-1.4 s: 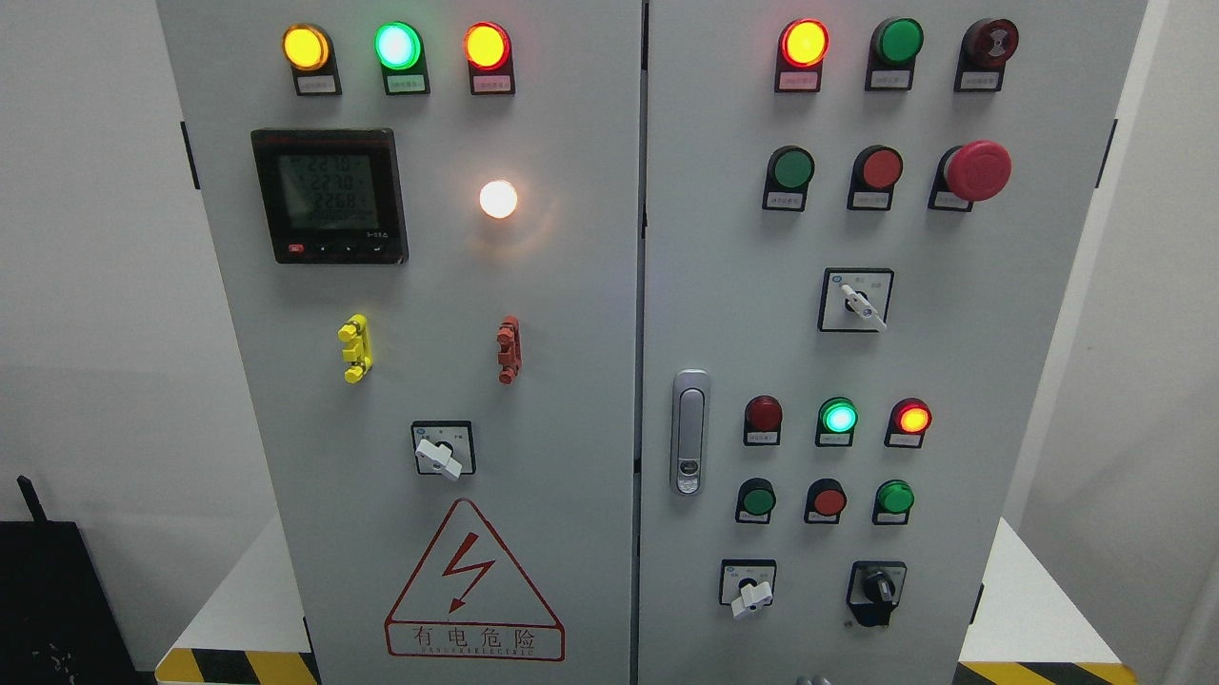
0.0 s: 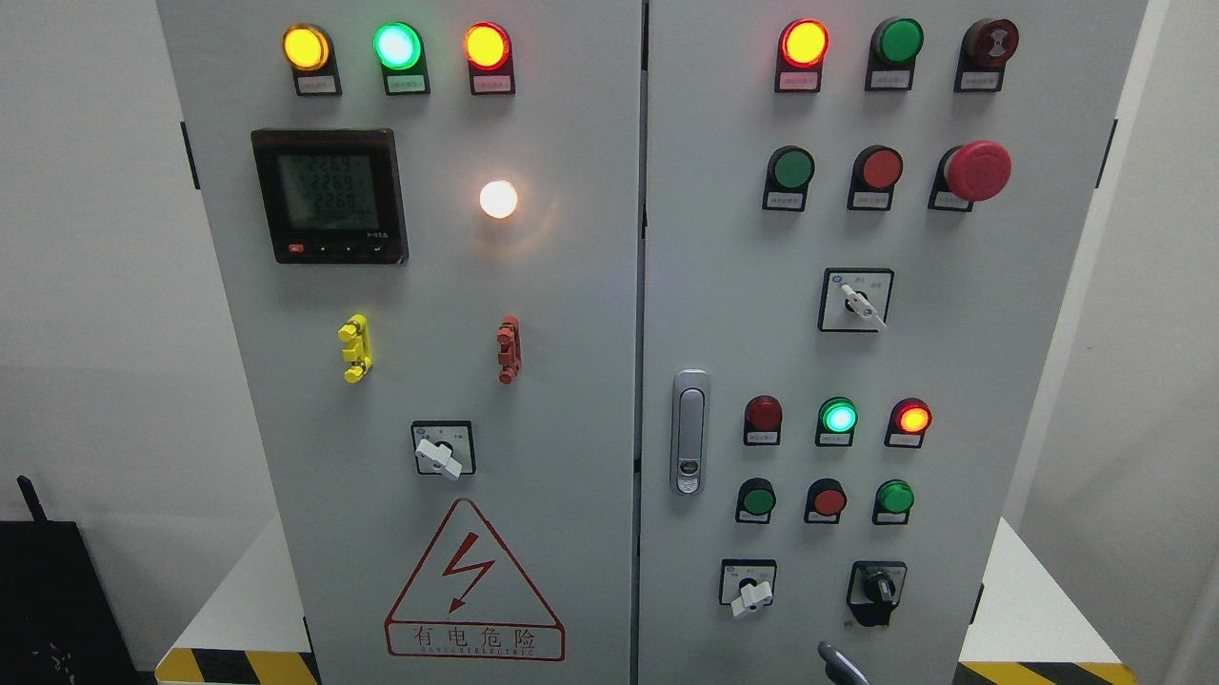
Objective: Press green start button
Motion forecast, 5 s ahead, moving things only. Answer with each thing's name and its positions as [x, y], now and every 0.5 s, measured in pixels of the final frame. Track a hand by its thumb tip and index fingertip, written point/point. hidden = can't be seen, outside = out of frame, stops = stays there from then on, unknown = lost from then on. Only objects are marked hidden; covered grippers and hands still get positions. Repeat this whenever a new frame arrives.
robot hand: [808, 683]/[823, 649] [810, 683]/[838, 639] [810, 683]/[844, 628] [800, 683]/[829, 594] [789, 677]/[818, 568] [778, 661]/[808, 550] [766, 643]/[795, 534] [753, 624]/[783, 525] [742, 610]/[770, 518] [735, 606]/[763, 509] [732, 604]/[758, 505]

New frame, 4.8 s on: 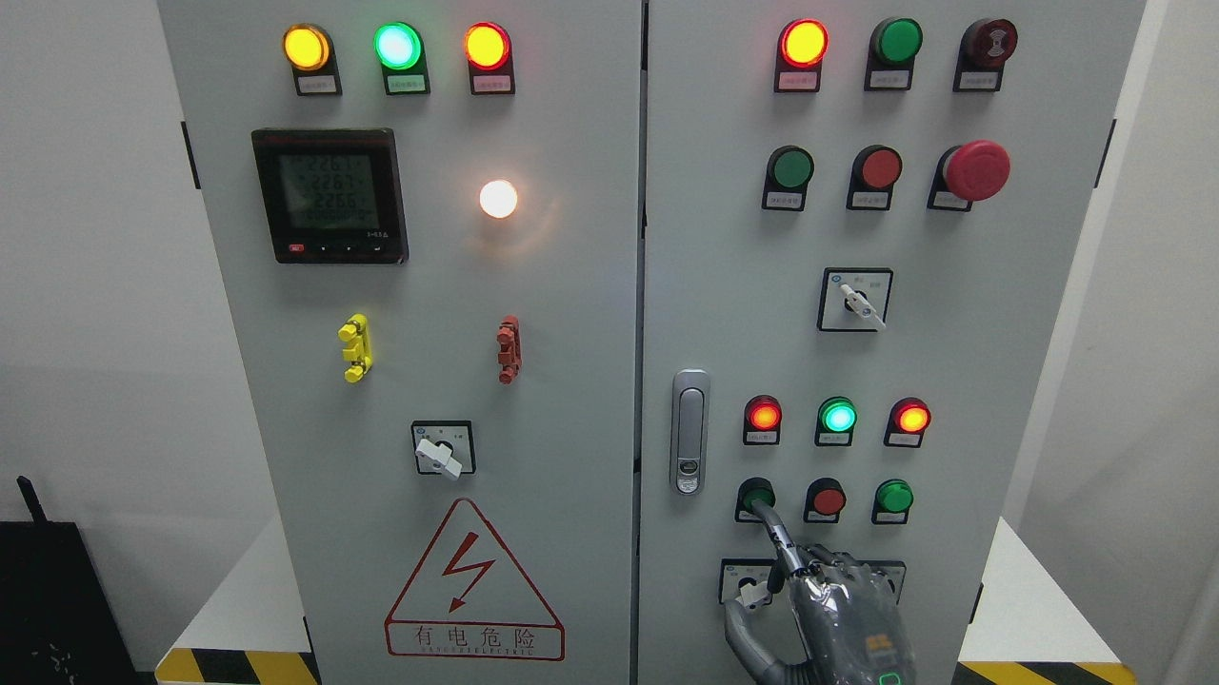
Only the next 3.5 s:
robot hand: [731, 603]/[758, 504] [733, 605]/[759, 506] [735, 606]/[759, 508] [740, 609]/[764, 514] [759, 626]/[792, 533] [790, 651]/[831, 554] [796, 683]/[830, 589] [798, 683]/[821, 603]

